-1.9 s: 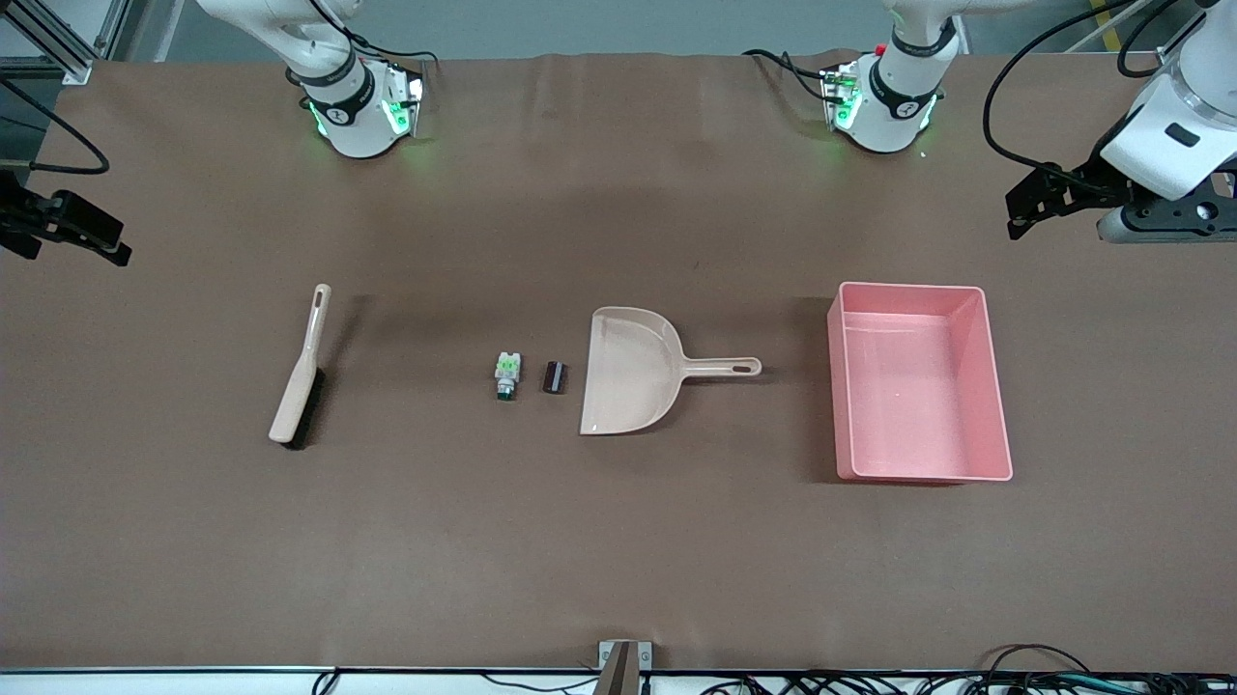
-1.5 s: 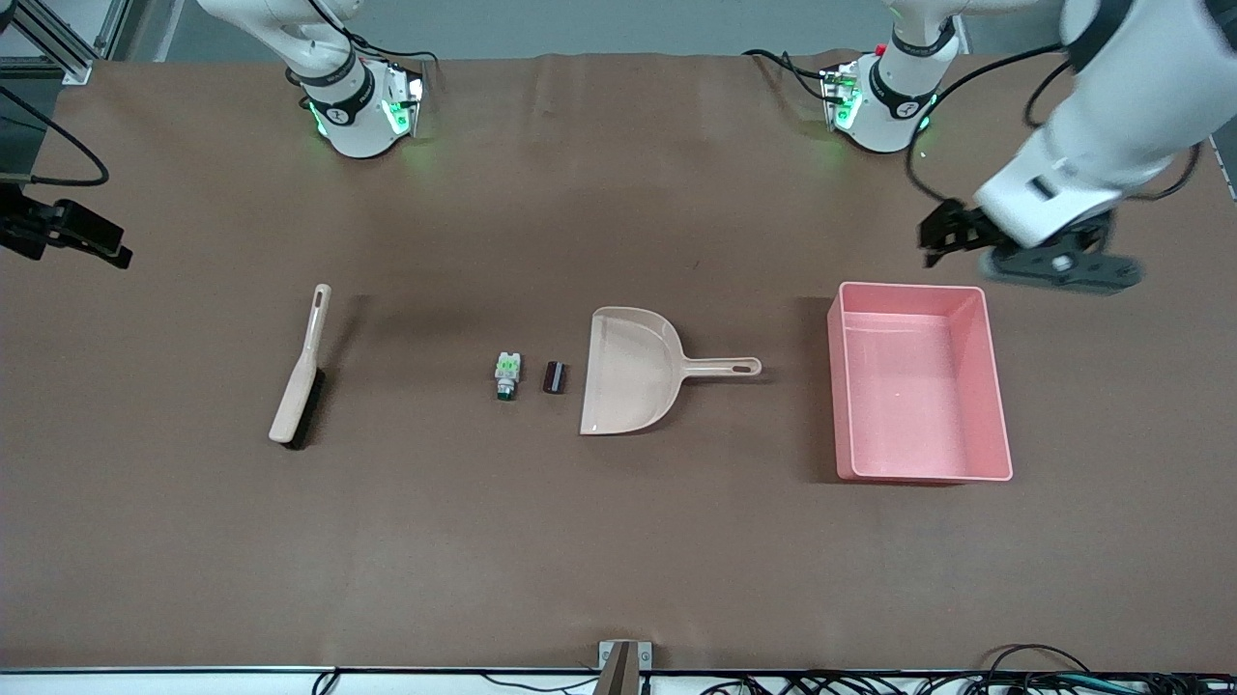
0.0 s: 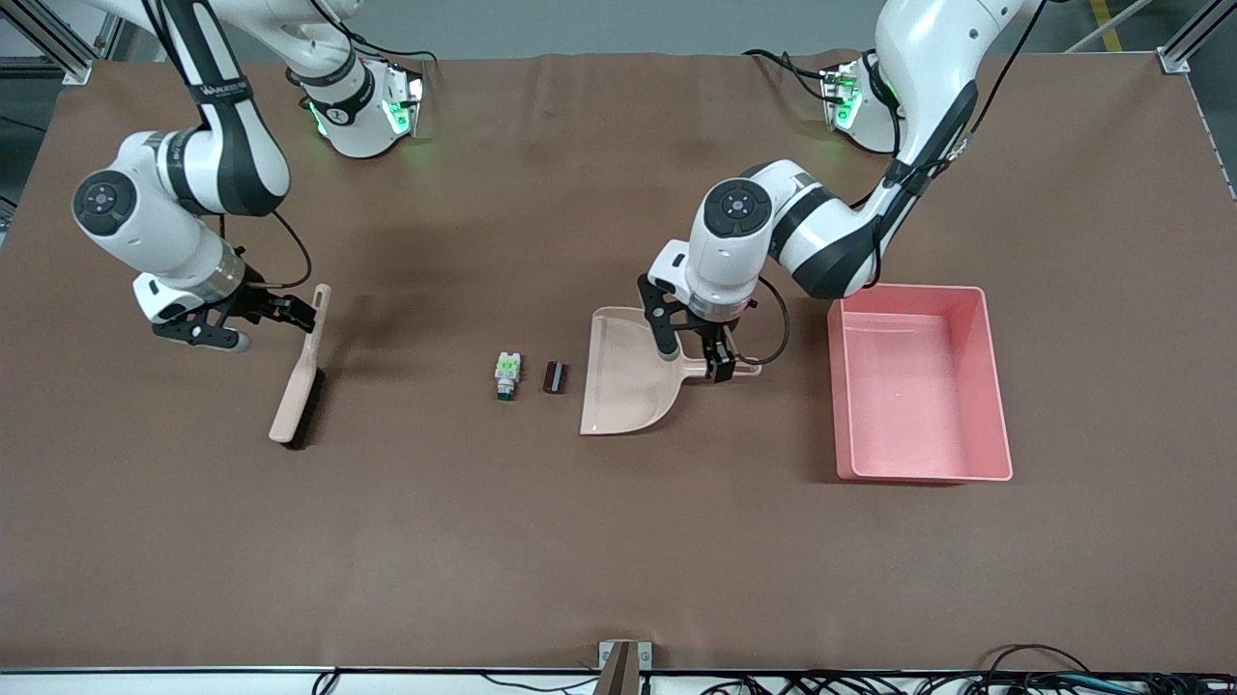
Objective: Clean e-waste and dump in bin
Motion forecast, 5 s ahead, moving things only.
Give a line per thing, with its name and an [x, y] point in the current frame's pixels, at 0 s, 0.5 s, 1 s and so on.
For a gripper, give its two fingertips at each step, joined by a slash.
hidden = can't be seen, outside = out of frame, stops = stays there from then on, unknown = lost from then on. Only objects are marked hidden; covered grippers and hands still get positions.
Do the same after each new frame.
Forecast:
beige hand brush: [301, 378] [301, 378] [301, 378] [301, 378] [301, 378] [297, 381] [277, 391] [391, 374] [417, 370] [443, 365] [471, 354]
robot's left gripper: [695, 328]/[711, 373] [706, 340]/[712, 384] [707, 347]/[707, 387] [702, 349]/[701, 383] [697, 352]/[696, 384] [694, 356]/[693, 380] [694, 360]/[693, 377] [702, 365]/[702, 383] [691, 364]/[690, 382] stops
robot's right gripper: [259, 320]/[308, 328] [286, 330]/[333, 338] [296, 333]/[328, 339] [299, 332]/[325, 337] [308, 333]/[320, 336] [301, 334]/[314, 336] [279, 338]/[294, 341] [399, 321]/[413, 324] [425, 327]/[439, 330] [448, 317]/[461, 320] [478, 305]/[491, 308]

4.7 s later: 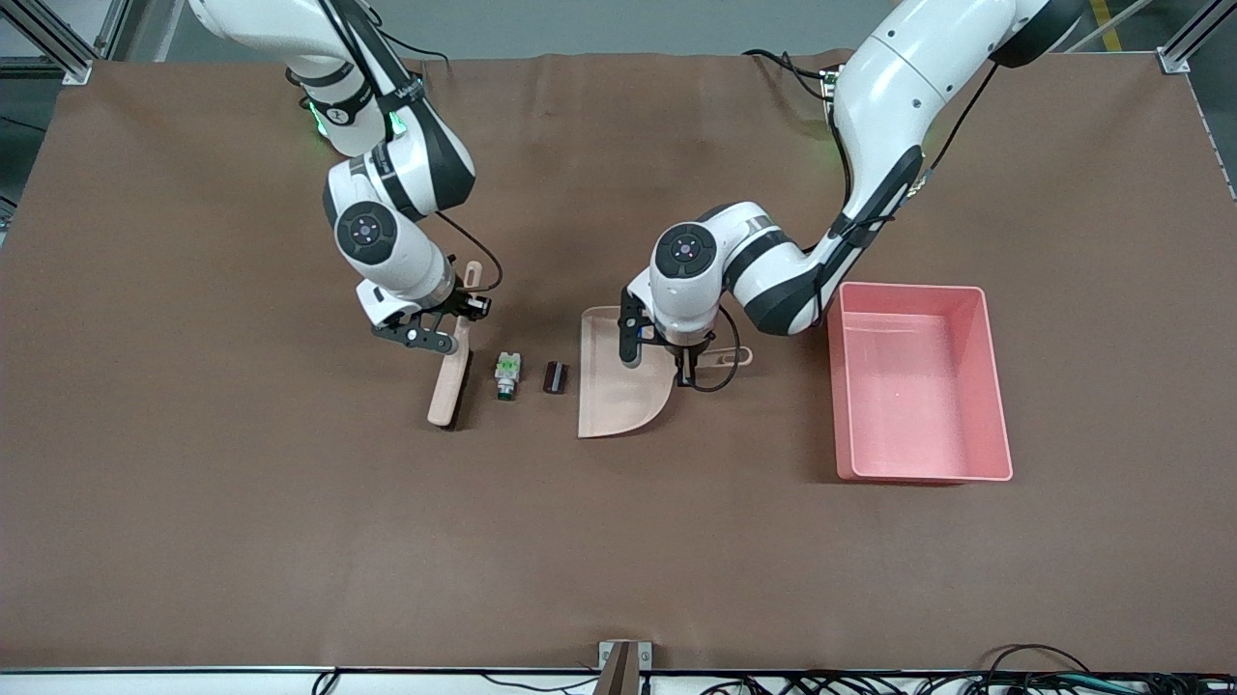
beige hand brush: [454, 359] [483, 350] [508, 348] [544, 344] [580, 340] [543, 345] [444, 378] [290, 379] [261, 361] [261, 354] [265, 352]
beige dustpan: [636, 369] [632, 369] [626, 369] [623, 371] [619, 372] [618, 381] [617, 398] [665, 427] [809, 438] [922, 426] [985, 396]
green and white push-button switch: [508, 375] [508, 375] [525, 375] [562, 377] [599, 380] [605, 392] [600, 408] [653, 433] [798, 438] [910, 425] [971, 396]
black capacitor: [555, 376] [555, 376] [555, 376] [594, 385] [633, 394] [638, 406] [636, 422] [680, 445] [840, 451] [955, 439] [1002, 413]
robot's left gripper: [686, 356]/[686, 373] [684, 357]/[684, 373] [677, 356]/[677, 373] [672, 357]/[672, 374] [671, 359]/[671, 375] [670, 366]/[670, 383] [668, 382]/[669, 399] [720, 401]/[726, 420] [877, 405]/[887, 426] [1019, 393]/[1031, 415] [1074, 371]/[1082, 392]
robot's right gripper: [460, 312]/[473, 315] [489, 302]/[502, 305] [514, 299]/[527, 302] [548, 301]/[561, 304] [593, 291]/[606, 294] [551, 294]/[565, 297] [461, 323]/[476, 326] [292, 330]/[306, 332] [256, 308]/[269, 311] [256, 306]/[269, 308] [267, 305]/[280, 306]

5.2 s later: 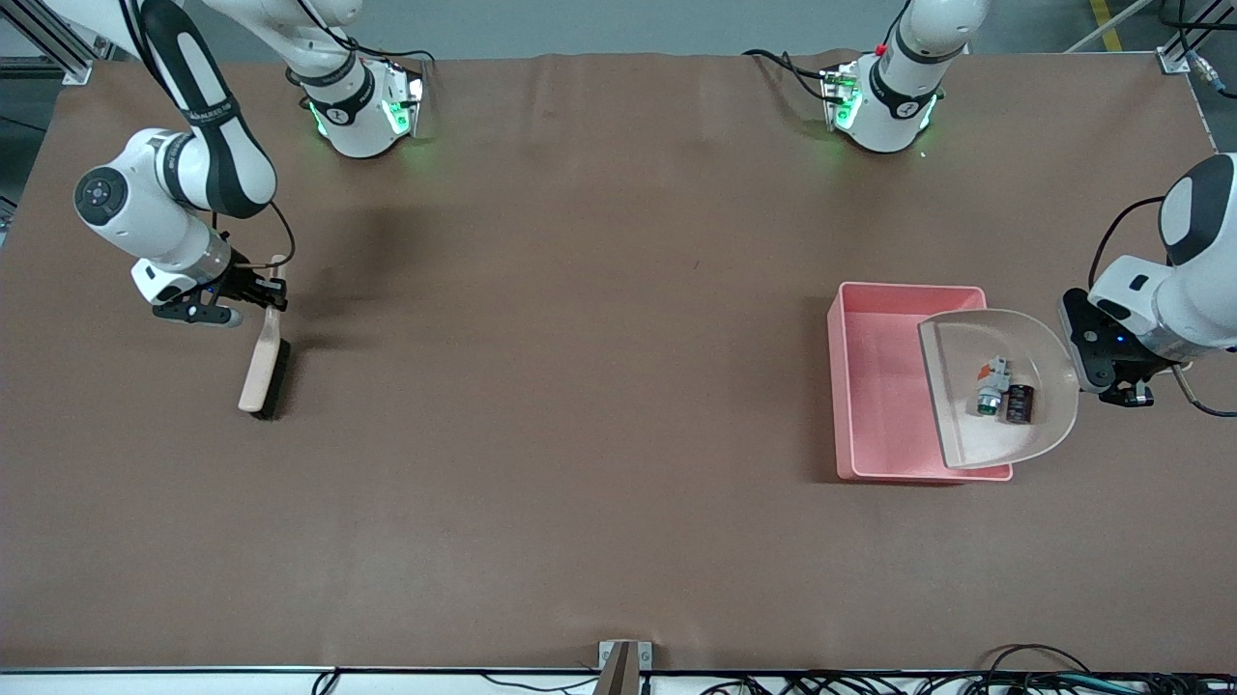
beige dustpan: [1007, 386] [1037, 377] [1047, 390] [992, 413] [855, 427] [724, 397] [702, 390] [679, 383] stops
green and white push-button switch: [992, 386] [983, 382] [879, 405] [866, 407] hidden [868, 409] stops
black capacitor: [1019, 404] [1003, 389] [902, 399] [883, 404] hidden [916, 376] [928, 367] [939, 359] [943, 355] [943, 355] hidden
robot's left gripper: [1082, 365]/[1088, 386] [1116, 362]/[1120, 383] [1126, 370]/[1131, 392] [1111, 401]/[1119, 424] [923, 411]/[928, 432] [782, 384]/[784, 404] [737, 371]/[737, 389] [726, 367]/[726, 384] [725, 364]/[727, 386] [741, 366]/[757, 417] [771, 370]/[828, 407]
robot's right gripper: [268, 304]/[281, 306] [269, 306]/[281, 307] [271, 304]/[284, 306] [265, 304]/[287, 306] [249, 302]/[292, 306] [214, 306]/[264, 311] [125, 314]/[185, 318] [24, 310]/[99, 315] outside/[37, 324] outside/[18, 288] outside/[12, 282]

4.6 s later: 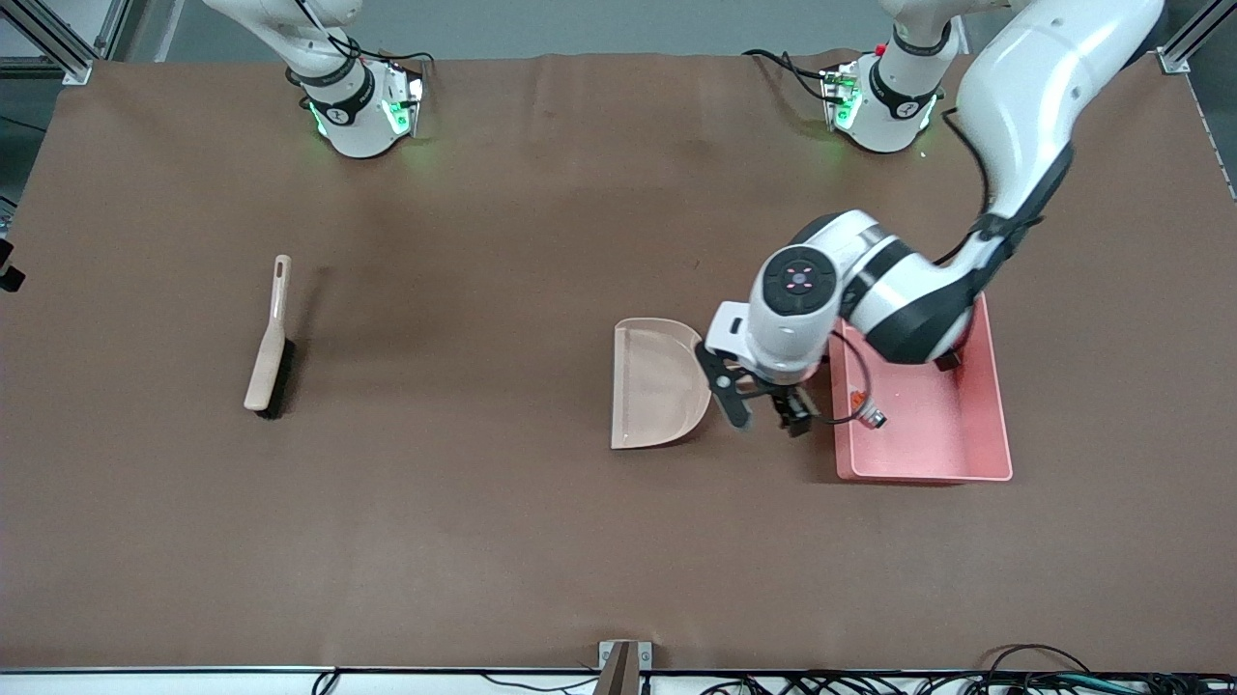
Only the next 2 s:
robot's left gripper: [757, 371]/[785, 421] [786, 372]/[850, 403] [865, 371]/[943, 389] [963, 297]/[1047, 301] [1014, 222]/[1096, 220]

